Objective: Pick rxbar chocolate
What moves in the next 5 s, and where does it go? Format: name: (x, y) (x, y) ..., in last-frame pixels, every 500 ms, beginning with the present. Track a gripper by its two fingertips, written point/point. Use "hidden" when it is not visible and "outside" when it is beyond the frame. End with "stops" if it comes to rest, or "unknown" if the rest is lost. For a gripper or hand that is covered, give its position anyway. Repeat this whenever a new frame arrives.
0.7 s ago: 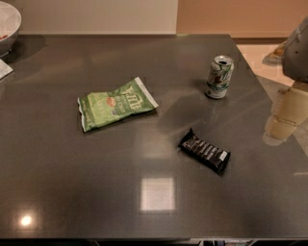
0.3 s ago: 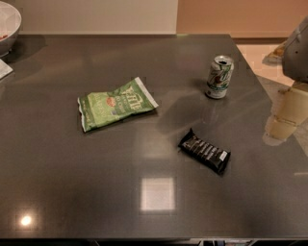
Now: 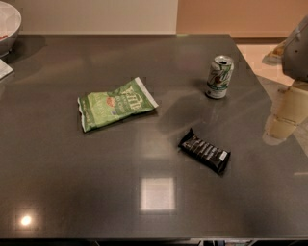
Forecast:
black chocolate RXBAR: (205, 151) (205, 151) (205, 151) (205, 151) (205, 151) (205, 151) (205, 151) (203, 154) (204, 155) (205, 153) (207, 145)
robot gripper: (271, 140)/(266, 60) (258, 152)/(252, 77) (244, 168)/(241, 94) (233, 176)/(232, 105) (222, 183)/(224, 115) (214, 186)/(218, 124) (208, 183)/(213, 130) (207, 173)/(210, 140) (207, 168)/(210, 146) (208, 161)/(210, 146) (210, 147)/(212, 138)

